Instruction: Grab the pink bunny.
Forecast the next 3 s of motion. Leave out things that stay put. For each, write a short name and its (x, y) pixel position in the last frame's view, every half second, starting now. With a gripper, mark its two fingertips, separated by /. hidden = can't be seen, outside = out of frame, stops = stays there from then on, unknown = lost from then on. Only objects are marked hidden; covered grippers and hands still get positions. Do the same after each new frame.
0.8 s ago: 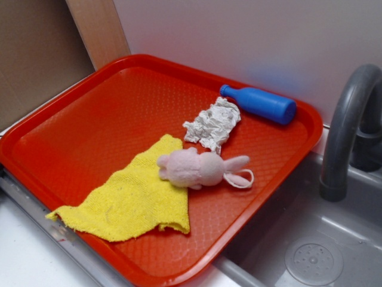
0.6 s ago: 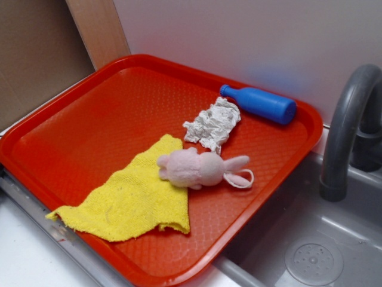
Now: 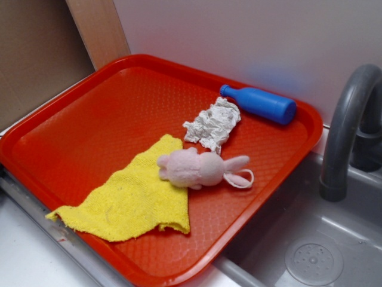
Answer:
pink plush bunny: (199, 169) (199, 169) (199, 169) (199, 169) (188, 160) (173, 148) (165, 141)
black robot gripper: outside (66, 94)/(82, 51) (128, 136)/(138, 89) (179, 186)/(188, 137) (181, 187)/(188, 143) (175, 178)/(181, 138) (172, 172)/(176, 135)

